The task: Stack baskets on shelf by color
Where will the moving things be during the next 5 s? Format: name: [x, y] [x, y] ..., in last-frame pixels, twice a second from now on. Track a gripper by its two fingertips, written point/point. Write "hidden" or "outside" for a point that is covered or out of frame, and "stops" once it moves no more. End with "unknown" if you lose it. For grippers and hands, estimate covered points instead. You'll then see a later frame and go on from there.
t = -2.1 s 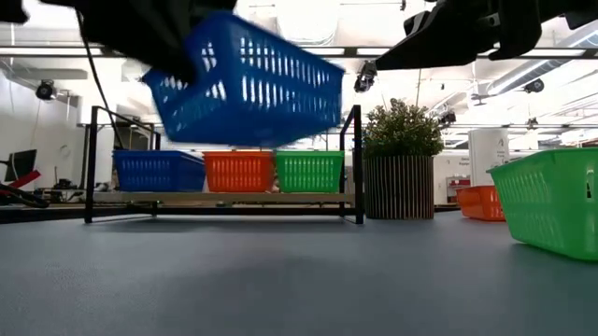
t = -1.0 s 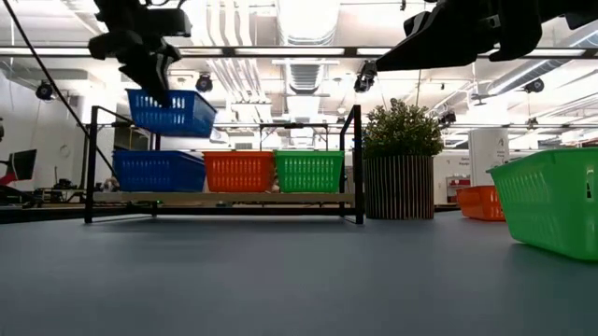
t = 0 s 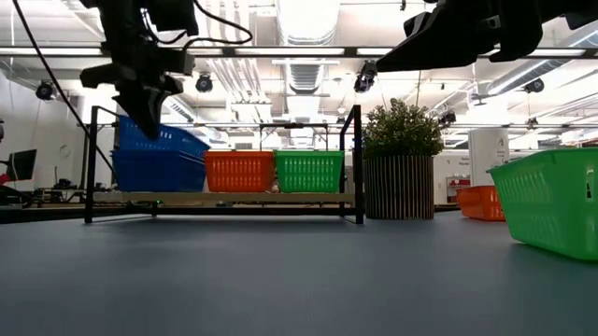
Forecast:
blue plastic basket: [162, 141] [159, 149] [157, 158] [154, 166] stops
green plastic basket: [563, 203] [563, 203] [563, 203] [563, 203] [563, 203] [563, 203] [563, 203] [563, 203] [563, 203] [563, 203] [551, 203]
robot's left gripper: [154, 138]/[154, 138] [149, 144]/[148, 144] [162, 125]/[157, 125] [165, 118]/[164, 118] [149, 150]/[149, 150] [151, 157]/[151, 157] [181, 122]/[181, 122] outside outside outside outside
robot's right gripper: [380, 64]/[380, 64] [380, 64]/[380, 64] [380, 65]/[380, 65] [382, 70]/[382, 70] [382, 69]/[382, 69] [382, 69]/[382, 69] [390, 62]/[390, 62] [516, 55]/[516, 56] outside outside outside

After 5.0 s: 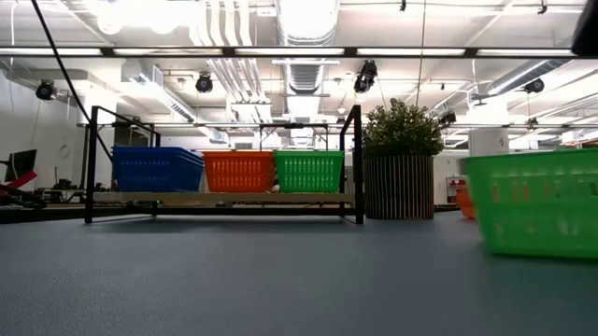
green plastic basket: [551, 203] [435, 77] [309, 75] [302, 100] [309, 121] [310, 144] [312, 147] [310, 156] stops
robot's right gripper: outside [495, 20]/[494, 20] [305, 53]/[305, 53] [290, 82]/[290, 82] [296, 107]/[296, 107] [297, 130]/[297, 130] [298, 134]/[298, 134] [297, 135]/[298, 132] [296, 125]/[296, 123] [290, 123]/[290, 123] [291, 133]/[291, 133]

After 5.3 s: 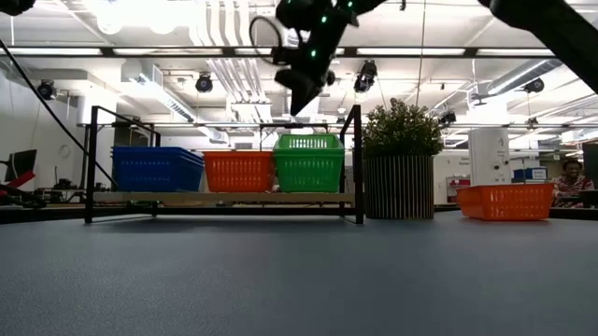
orange plastic basket: [505, 202] [505, 202] [505, 202] [505, 202] [505, 202] [505, 202] [505, 202] [505, 202] [505, 202] [505, 202] [532, 198]
robot's left gripper: outside outside outside outside outside outside [206, 3]/[206, 2] outside outside outside outside
robot's right gripper: [289, 114]/[289, 114] [286, 133]/[286, 133] [283, 113]/[283, 113] [282, 141]/[282, 141] [283, 88]/[283, 88] [353, 51]/[353, 51] [424, 97]/[424, 97] [501, 152]/[501, 152] [474, 163]/[477, 163] [476, 191]/[484, 186] [482, 190]/[482, 189]

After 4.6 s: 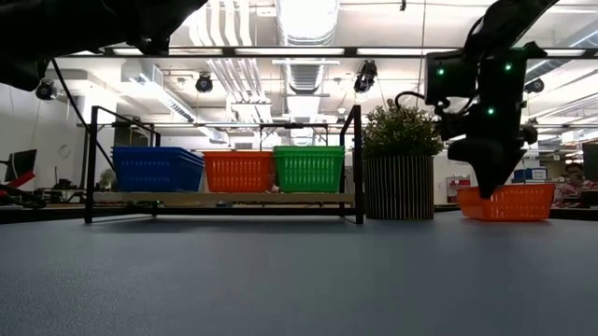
orange plastic basket: [505, 202] [544, 193] [576, 143] [387, 35] [299, 60] [261, 104] [258, 126] [251, 147] [244, 167] stops
robot's left gripper: outside outside outside outside outside outside outside outside outside outside [215, 57]/[215, 57]
robot's right gripper: [477, 193]/[484, 188] [486, 189]/[486, 188] [563, 95]/[563, 95] outside [229, 14]/[229, 14] [231, 81]/[231, 81] [228, 107]/[228, 107] [224, 116]/[225, 116] [233, 95]/[237, 95] [268, 51]/[268, 52] [326, 27]/[326, 27]

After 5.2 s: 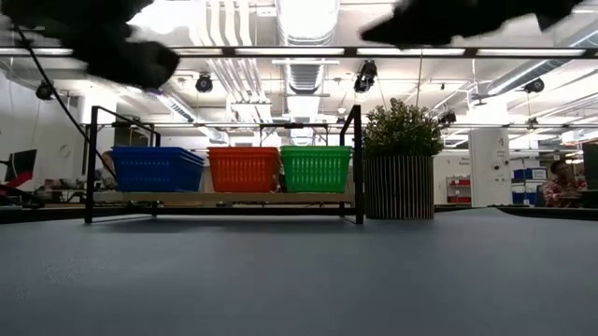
robot's left gripper: [171, 91]/[171, 91] [145, 41]/[145, 41] [136, 89]/[136, 89] [138, 127]/[138, 127] [136, 147]/[136, 147] [133, 159]/[133, 159] [130, 173]/[130, 173] [125, 190]/[125, 190] [116, 211]/[116, 211] [113, 222]/[113, 222] [113, 225]/[113, 225]
robot's right gripper: [361, 34]/[361, 34] [418, 53]/[418, 53] [445, 54]/[445, 54] [439, 63]/[439, 63] [444, 78]/[444, 78] [455, 103]/[455, 103] [454, 114]/[454, 114] [460, 142]/[460, 142] [455, 96]/[455, 96] stops

